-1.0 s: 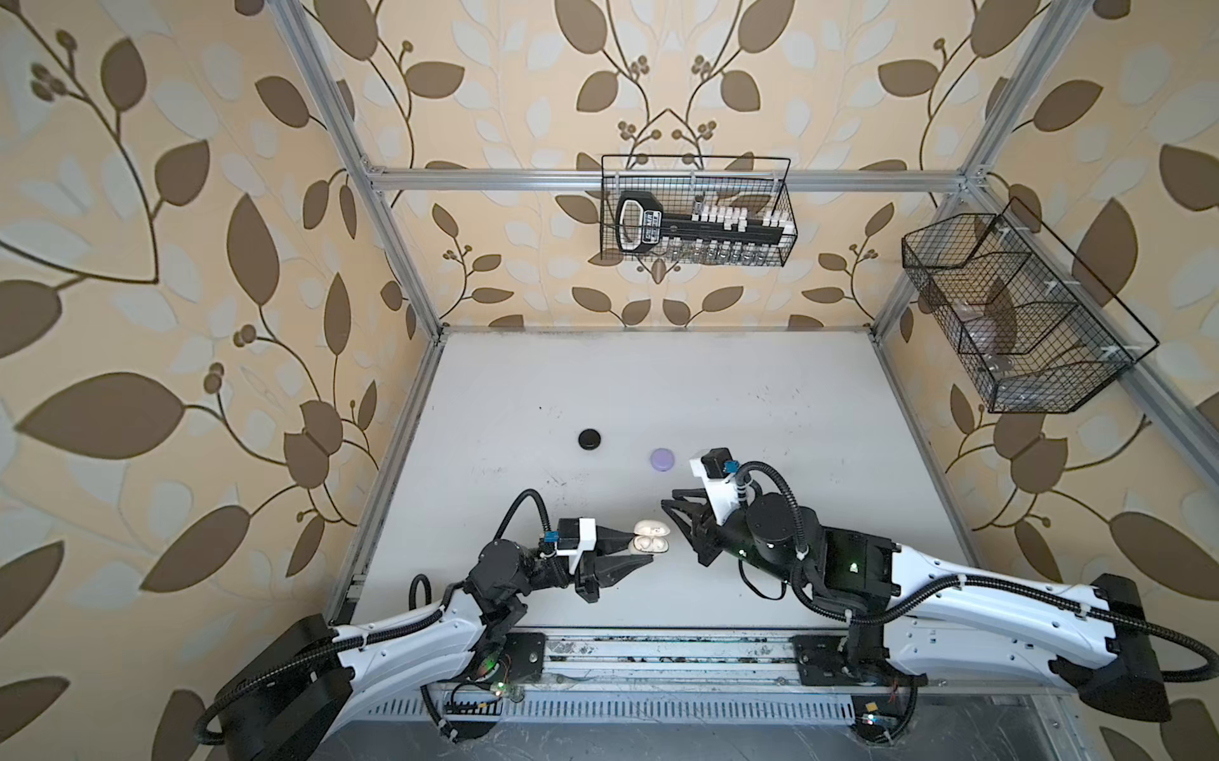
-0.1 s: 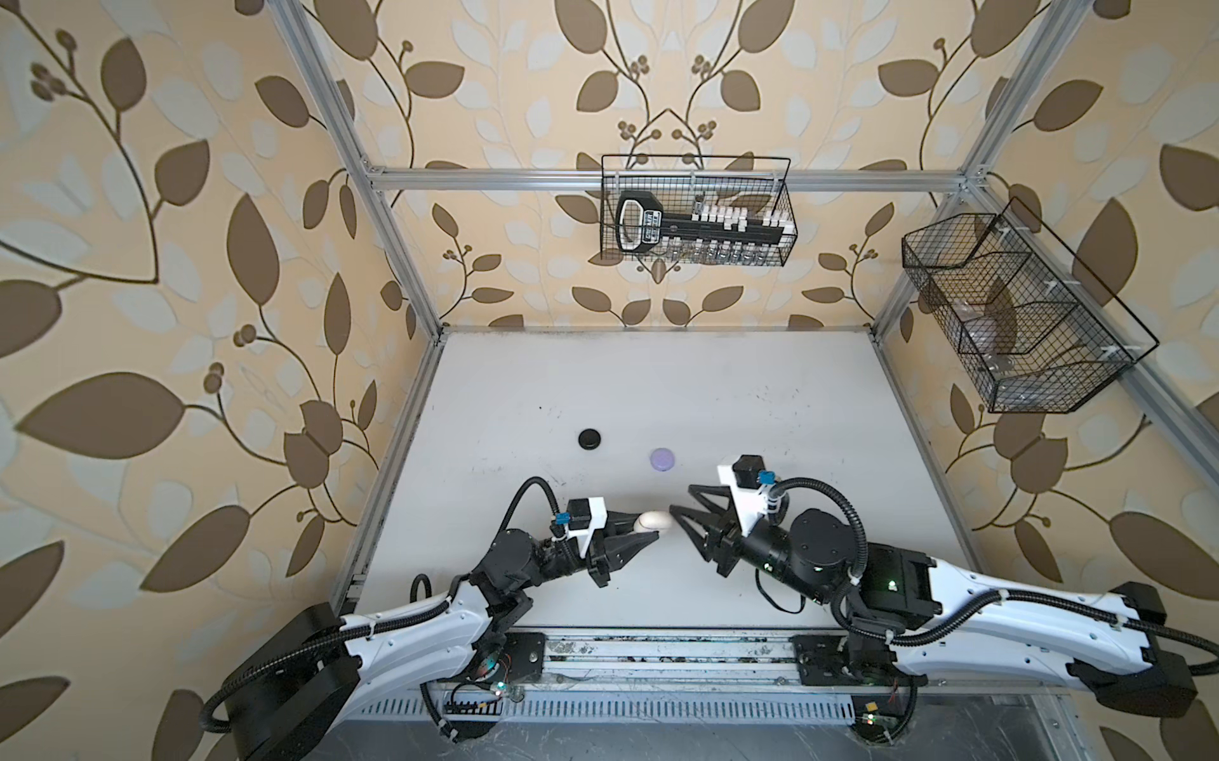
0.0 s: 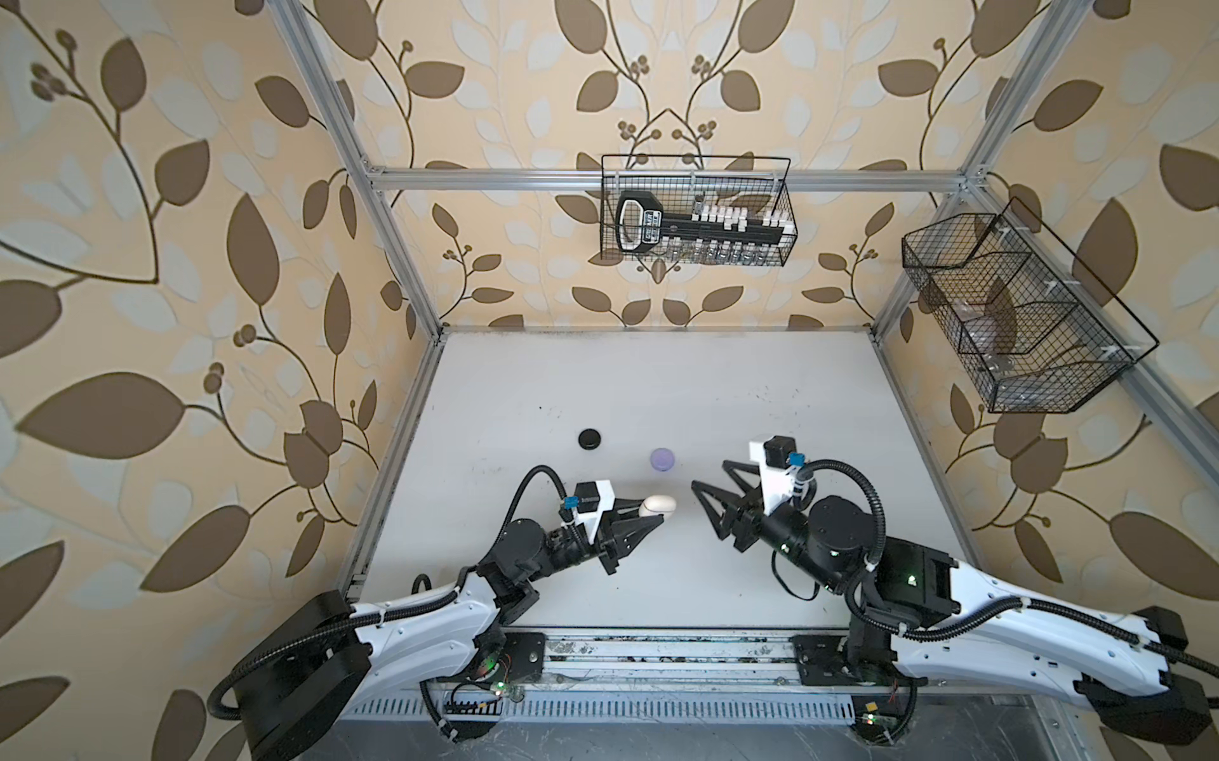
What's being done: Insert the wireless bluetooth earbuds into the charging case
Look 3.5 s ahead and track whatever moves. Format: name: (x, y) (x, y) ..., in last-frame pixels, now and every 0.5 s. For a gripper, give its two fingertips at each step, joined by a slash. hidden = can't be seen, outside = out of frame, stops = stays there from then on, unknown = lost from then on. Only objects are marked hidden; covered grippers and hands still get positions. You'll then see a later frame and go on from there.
pale pink earbud charging case: (657, 506) (668, 472) (735, 487) stops
robot's left gripper: (655, 503)/(660, 515) (668, 477)/(676, 481) (737, 492)/(746, 493) (732, 488)/(750, 488) (694, 462)/(739, 468) (476, 446)/(524, 433) (451, 459)/(498, 445) (468, 458)/(512, 447)
robot's right gripper: (694, 485)/(721, 467) (792, 415)/(836, 430) (816, 443)/(867, 462) (827, 442)/(880, 463) (831, 447)/(884, 462) (809, 441)/(859, 450) stops

